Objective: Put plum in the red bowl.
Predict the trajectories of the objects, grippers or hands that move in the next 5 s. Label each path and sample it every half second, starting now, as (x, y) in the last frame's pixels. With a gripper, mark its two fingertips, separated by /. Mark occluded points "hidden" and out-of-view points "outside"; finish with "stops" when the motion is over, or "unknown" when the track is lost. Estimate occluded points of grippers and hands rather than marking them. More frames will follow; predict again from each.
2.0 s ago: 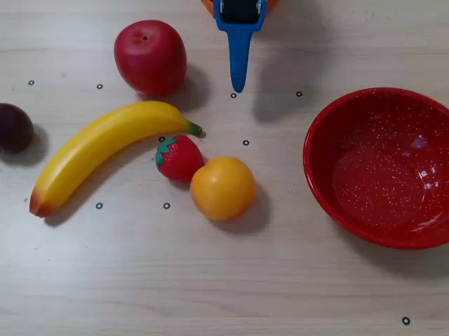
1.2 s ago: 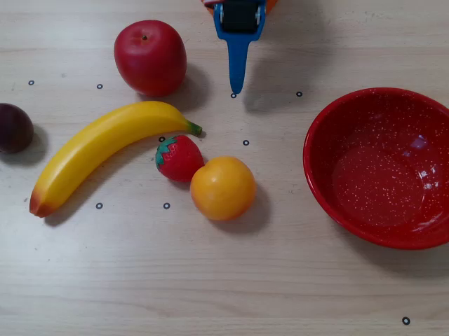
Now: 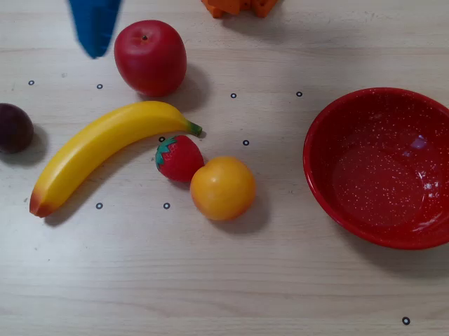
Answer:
blue gripper: (100, 54)/(95, 57) (26, 55)/(16, 67) (14, 62)/(5, 89) (10, 77)/(0, 115) (14, 91)/(0, 134) (16, 104)/(0, 148) (12, 109)/(0, 152) (13, 112)/(0, 155) (15, 114)/(0, 158) stops

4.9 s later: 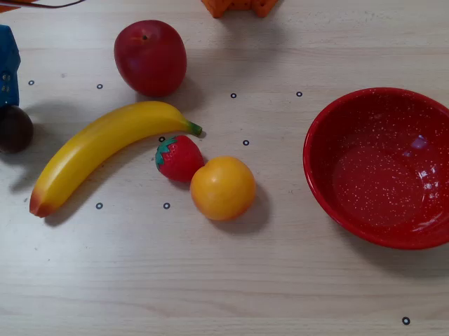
dark purple plum: (9, 129) (9, 128) (12, 124) (12, 114) (39, 80) (173, 50) (337, 69) (367, 124) (368, 175) (395, 200) (407, 204)
blue gripper: (15, 116)/(0, 158) (15, 115)/(0, 156) (14, 114)/(0, 152) (14, 104)/(0, 142) (43, 70)/(27, 108) (168, 42)/(167, 82) (306, 54)/(358, 98) (339, 113)/(397, 153) (359, 127)/(413, 158) (313, 99)/(332, 111) (269, 87)/(271, 90)

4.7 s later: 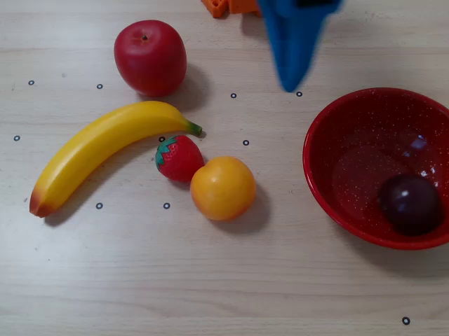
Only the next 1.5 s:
dark purple plum: (410, 204) (406, 204) (401, 204) (412, 199)
blue gripper: (288, 86)/(290, 90) (260, 87)/(261, 90) (232, 87)/(232, 90) (235, 89)/(235, 92)

